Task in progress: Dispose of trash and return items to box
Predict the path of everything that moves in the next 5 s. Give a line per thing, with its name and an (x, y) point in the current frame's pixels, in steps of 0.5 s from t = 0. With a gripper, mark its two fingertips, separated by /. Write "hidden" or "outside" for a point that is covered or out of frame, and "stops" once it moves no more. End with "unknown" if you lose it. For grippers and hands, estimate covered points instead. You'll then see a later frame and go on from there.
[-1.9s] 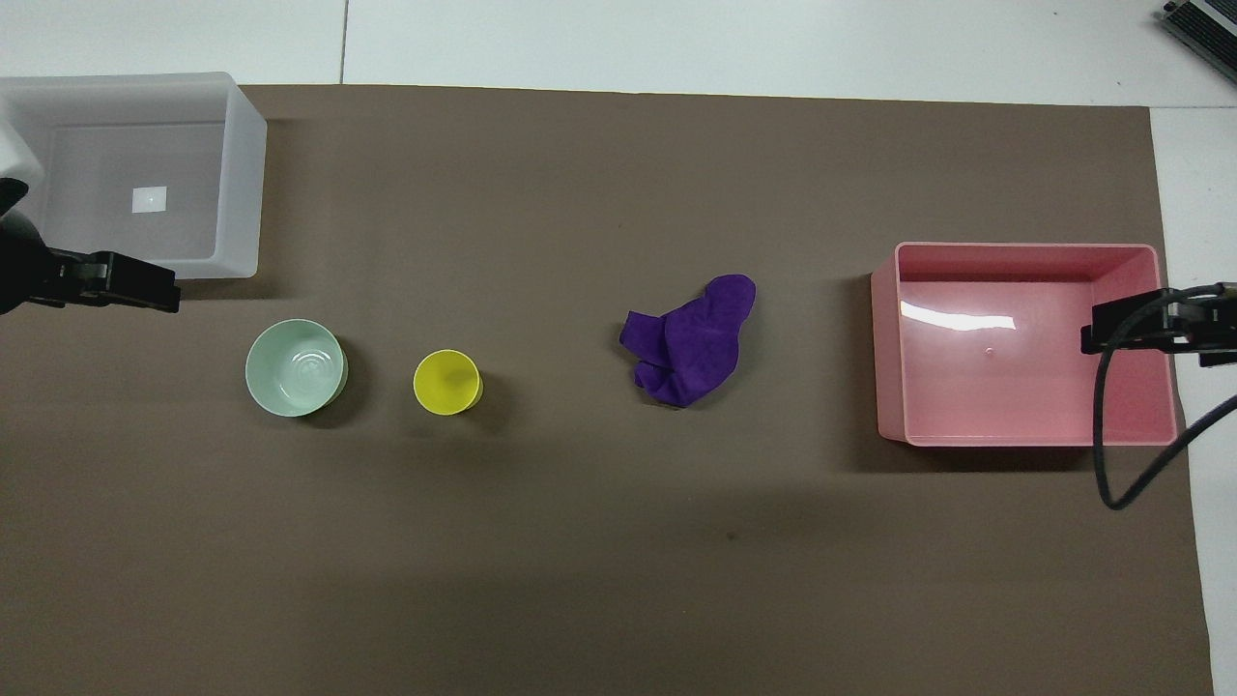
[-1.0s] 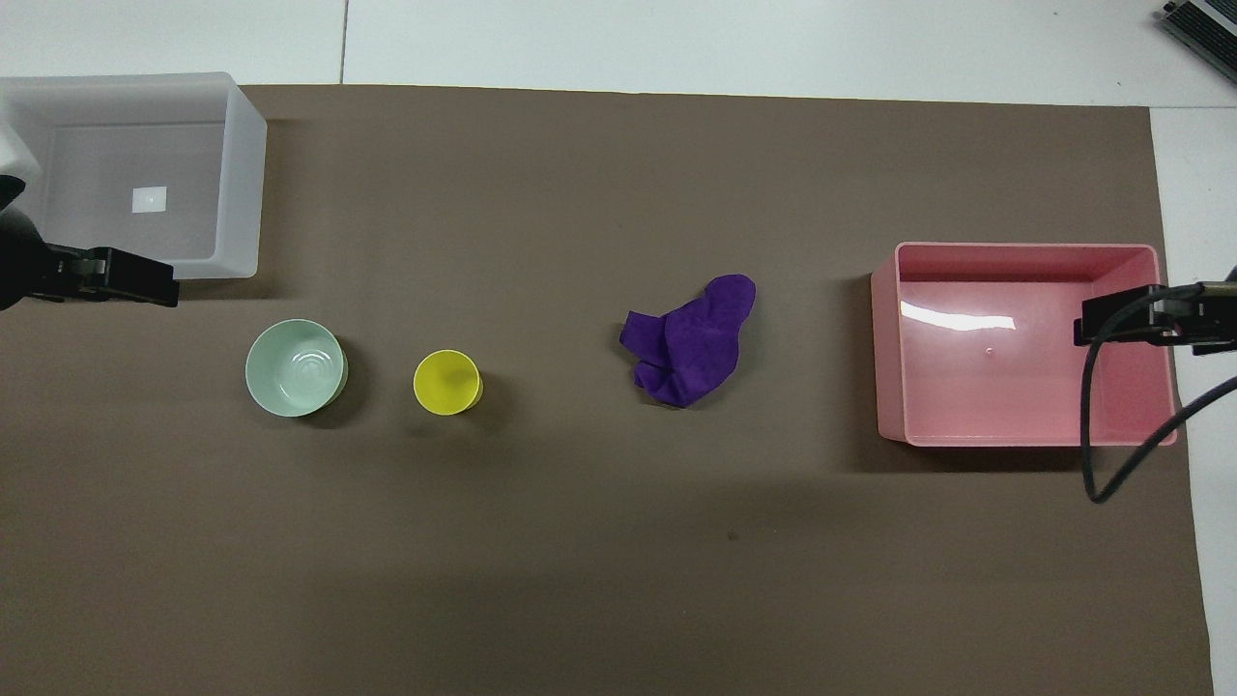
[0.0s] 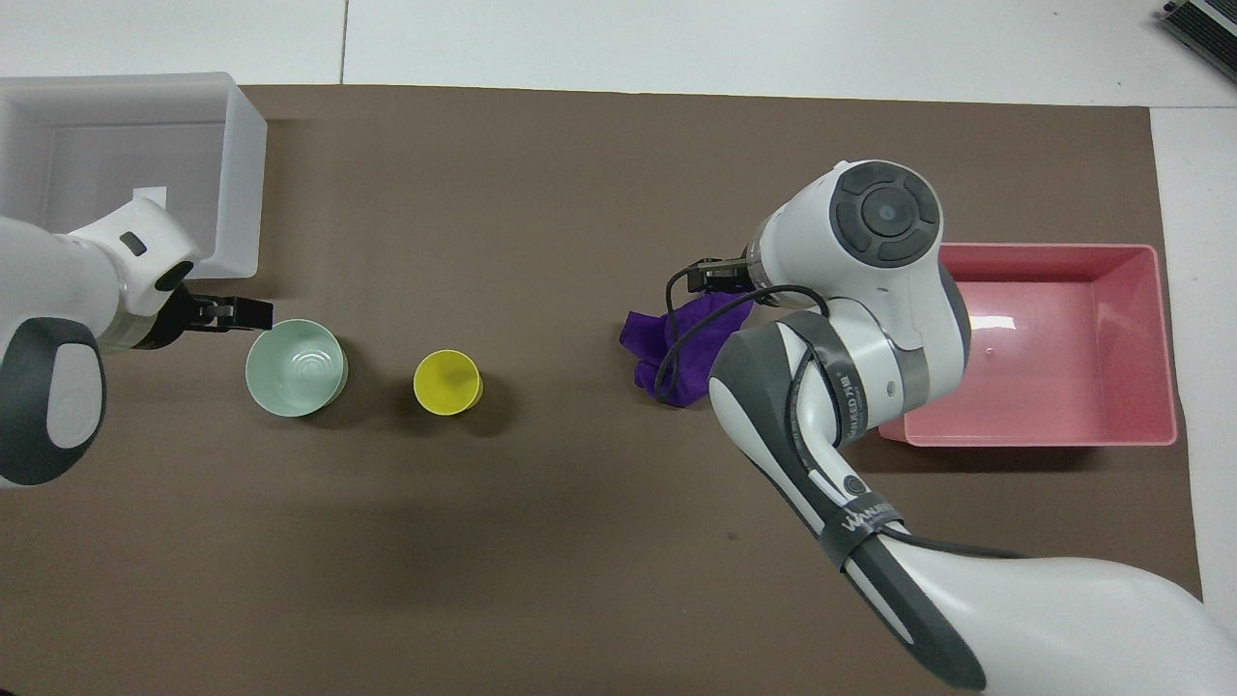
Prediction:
pale green bowl: (296, 367) (296, 367) (295, 363) (275, 326) (177, 252) (130, 171) (137, 148) (152, 163) (160, 183) (164, 193) (164, 193)
purple cloth: (690, 342) (690, 343) (688, 346) (692, 347) (758, 336) (865, 293) (1043, 289) (1064, 328) (1018, 361) (994, 378) (993, 379)
robot's left gripper: (259, 317)/(179, 316) (287, 345)/(215, 345) (286, 356)/(246, 356) (241, 329)/(238, 329) (129, 254)/(125, 254) (80, 164)/(77, 164) (91, 151)/(89, 151) (115, 171)/(112, 172) (133, 175)/(94, 177) (170, 159)/(87, 155) (300, 277)/(219, 272)
robot's right gripper: (784, 281)/(710, 283) (739, 305)/(672, 310) (719, 323)/(681, 325) (705, 325)/(701, 325) (771, 283)/(766, 283) (904, 239)/(898, 238) (1107, 234)/(1101, 234) (1091, 293)/(1086, 293) (1020, 351)/(1015, 350) (1024, 343)/(980, 336) (990, 321)/(913, 307)

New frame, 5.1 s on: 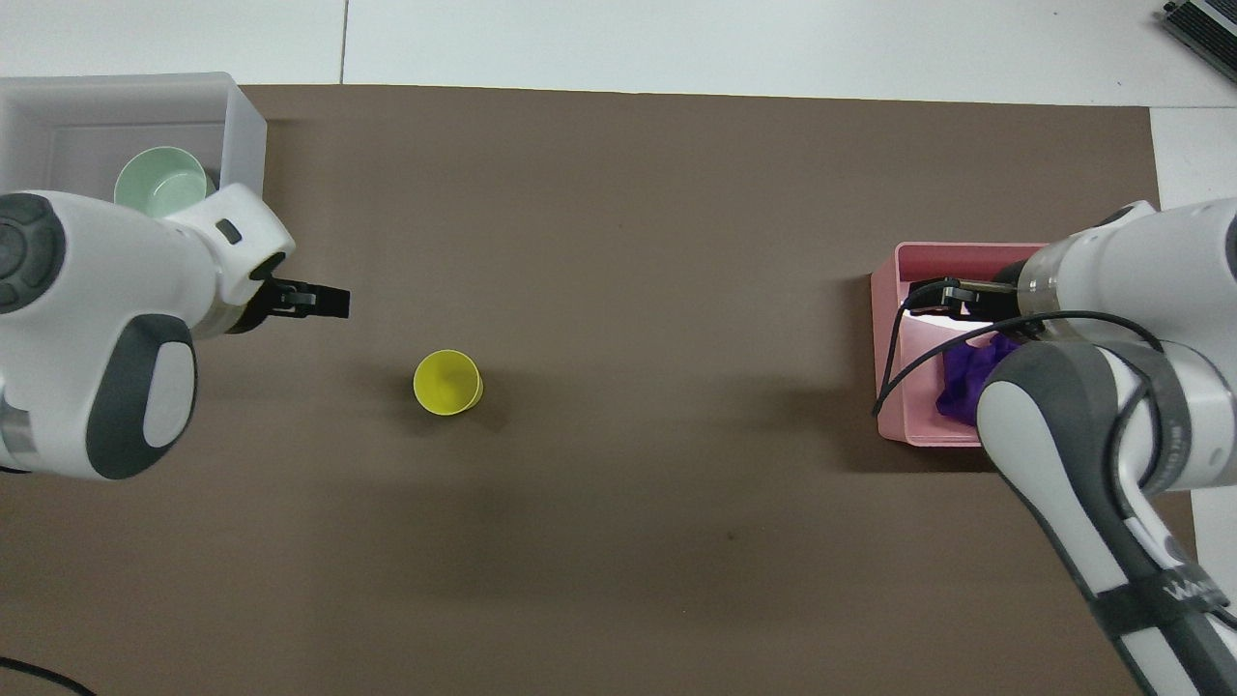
yellow cup: (448, 383) (448, 383) (448, 383) (401, 339) (207, 225) (143, 153) (141, 164) (160, 183) stops
robot's left gripper: (331, 301)/(252, 295) (423, 355)/(350, 348) (438, 370)/(403, 366) (375, 337)/(374, 336) (173, 221)/(171, 221) (104, 152)/(101, 152) (94, 162)/(92, 162) (134, 184)/(128, 185) (152, 164)/(89, 163) (234, 213)/(149, 198) (209, 283)/(114, 267)
robot's right gripper: (995, 319)/(916, 306) (1126, 316)/(1023, 301) (1233, 332)/(1116, 316) (1210, 344)/(1098, 327) (1209, 346)/(1096, 338) (1203, 357)/(1090, 350) stops

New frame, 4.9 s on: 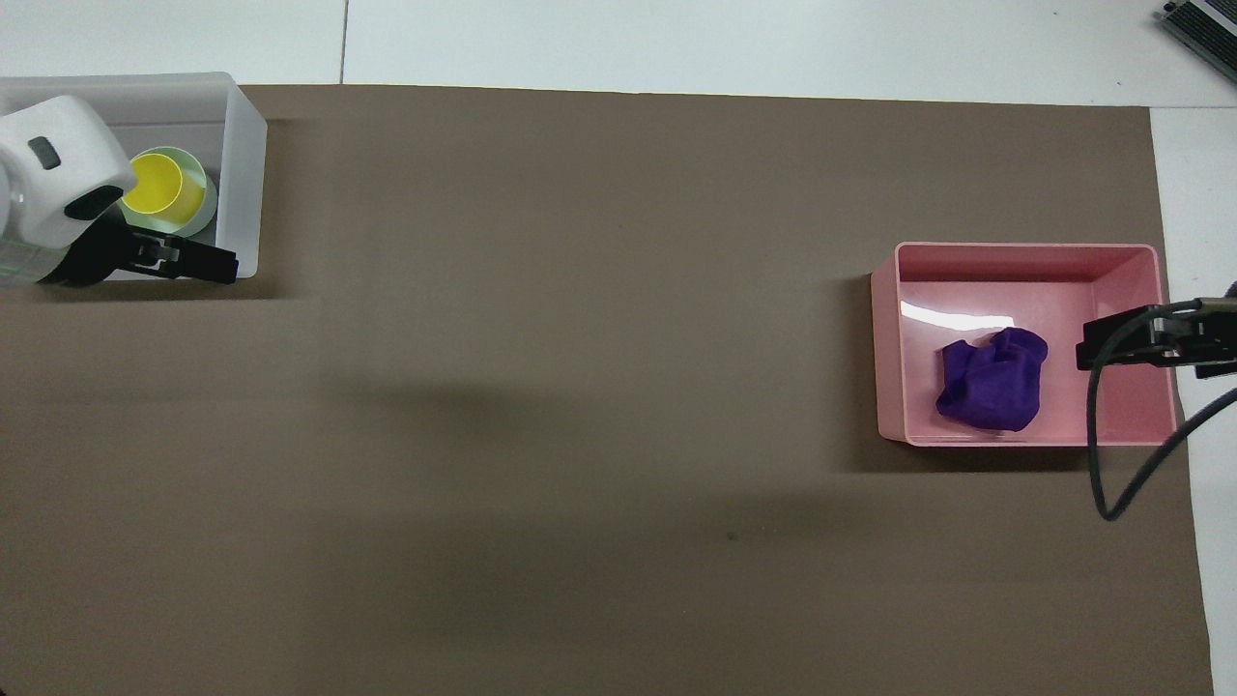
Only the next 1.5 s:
robot's left gripper: (228, 264)/(136, 248) (156, 299)/(50, 281) (137, 309)/(27, 292) (139, 310)/(30, 297)

